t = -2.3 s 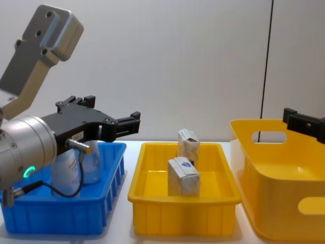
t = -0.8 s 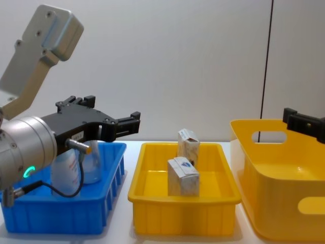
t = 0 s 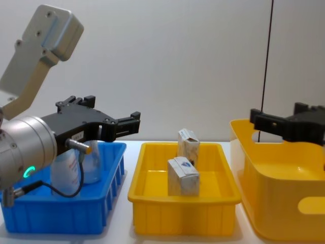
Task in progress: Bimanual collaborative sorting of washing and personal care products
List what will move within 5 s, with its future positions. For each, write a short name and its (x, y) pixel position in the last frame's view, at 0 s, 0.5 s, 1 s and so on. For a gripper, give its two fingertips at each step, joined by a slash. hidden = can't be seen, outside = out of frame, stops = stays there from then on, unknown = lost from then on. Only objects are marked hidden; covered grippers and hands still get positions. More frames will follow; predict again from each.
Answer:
white soap box with blue logo: (183, 182) (183, 182) (183, 182) (183, 182) (183, 182) (183, 182) (183, 182) (185, 176) (192, 140) (213, 126) (255, 148)
right gripper: (253, 116)/(298, 109) (220, 120)/(261, 113) (189, 129)/(228, 124) (167, 145)/(207, 140) (158, 162)/(199, 155) (159, 174)/(201, 167) (172, 176)/(197, 170) (179, 169)/(193, 165) (187, 128)/(202, 125) (210, 103)/(223, 100) (253, 103)/(262, 100)

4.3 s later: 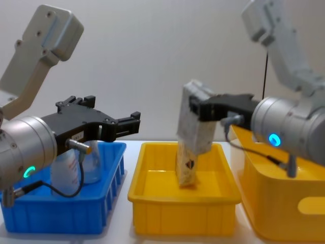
white soap box with blue logo: (197, 117) (238, 139) (280, 160) (322, 182) (309, 201) (306, 204) stops
left gripper: (90, 100)/(136, 117) (90, 100)/(136, 117) (90, 100)/(136, 117) (90, 100)/(136, 117) (90, 100)/(136, 117) (90, 99)/(136, 116) (76, 91)/(123, 107) (54, 93)/(102, 108) (49, 110)/(95, 121) (47, 129)/(91, 136) (54, 144)/(86, 148)
right gripper: (192, 103)/(208, 100) (236, 103)/(247, 100) (279, 103)/(286, 100) (322, 103)/(324, 100) stops

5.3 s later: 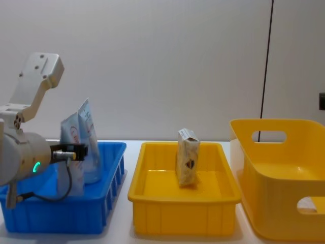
blue and white cleanser tube: (71, 160) (74, 151) (78, 102) (100, 60) (130, 36) (156, 31) (178, 30) (188, 29) (190, 29) stops
left gripper: (65, 148)/(81, 150) (68, 137)/(81, 139) (70, 88)/(84, 90) (94, 44)/(106, 45) (125, 16)/(136, 16) (152, 8)/(163, 6) (174, 5)/(185, 3) (184, 4)/(195, 2) (186, 4)/(198, 2) stops
right gripper: (322, 101)/(324, 97) (322, 101)/(324, 97) (322, 101)/(324, 97) (322, 101)/(324, 97) (322, 101)/(324, 97) (312, 99)/(324, 94) (295, 96)/(324, 89) (271, 89)/(309, 77) (242, 79)/(283, 62) (225, 69)/(264, 49) (210, 61)/(247, 43)

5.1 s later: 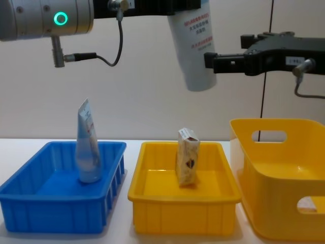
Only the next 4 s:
blue and white cleanser tube: (190, 29) (190, 29) (191, 29) (196, 28) (212, 27) (227, 27) (264, 31) (311, 49) hidden
left gripper: (187, 4)/(198, 2) (187, 4)/(198, 2) (187, 4)/(198, 1) (185, 4)/(201, 1) (181, 4)/(206, 1) (176, 5)/(212, 1) stops
right gripper: (207, 60)/(244, 42) (188, 63)/(222, 46) (180, 64)/(207, 51) (183, 60)/(201, 51) (199, 55)/(213, 49) (214, 50)/(226, 46) (251, 52)/(262, 49) (297, 69)/(309, 65) outside

